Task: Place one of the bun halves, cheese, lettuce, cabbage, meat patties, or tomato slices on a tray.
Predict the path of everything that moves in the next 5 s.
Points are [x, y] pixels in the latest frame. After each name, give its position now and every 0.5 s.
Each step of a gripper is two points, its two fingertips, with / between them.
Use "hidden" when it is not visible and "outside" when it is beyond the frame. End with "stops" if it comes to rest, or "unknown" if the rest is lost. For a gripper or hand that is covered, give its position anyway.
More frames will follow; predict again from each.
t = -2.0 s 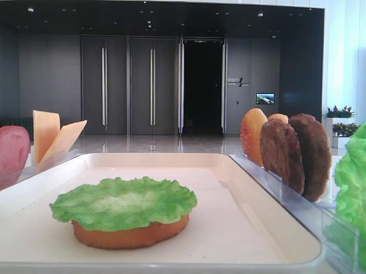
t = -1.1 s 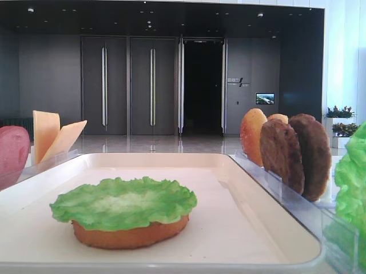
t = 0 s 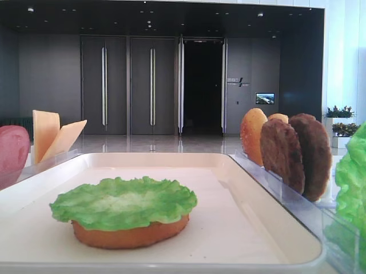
red tomato slice: [9, 158] [9, 158] [9, 158] [9, 158] [9, 158] [9, 158] [9, 158] [9, 158] [9, 158] [6, 115] [4, 78]
robot's left gripper: outside outside outside [18, 103]/[44, 100] [14, 117]/[42, 115] [1, 118]/[28, 117] outside/[21, 152] outside/[15, 160] outside outside/[1, 107] outside

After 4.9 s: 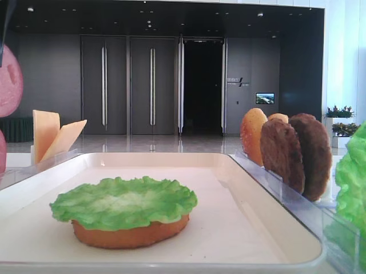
red tomato slice: [4, 80] [4, 74] [24, 66] [74, 55] [100, 59] [114, 89] [111, 125] [118, 139] [128, 147] [135, 154] [140, 160]
robot's left gripper: outside outside outside [64, 53]/[68, 51] [101, 48]/[104, 43] [118, 87]/[121, 81] [104, 123]/[107, 118] [117, 141]/[120, 136] [131, 164]/[134, 159] [137, 162]/[140, 157] [138, 163]/[141, 158]

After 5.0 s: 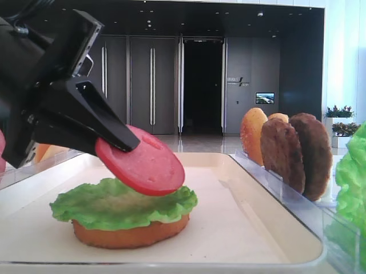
red tomato slice: [140, 160] [138, 163] [133, 170] [122, 181] [114, 193] [112, 198] stops
robot's left gripper: [138, 162]/[141, 158] [136, 165]/[139, 160] [130, 172]/[134, 167] [113, 193]/[136, 162] [61, 187]/[100, 148] [27, 149]/[67, 120] outside outside stops

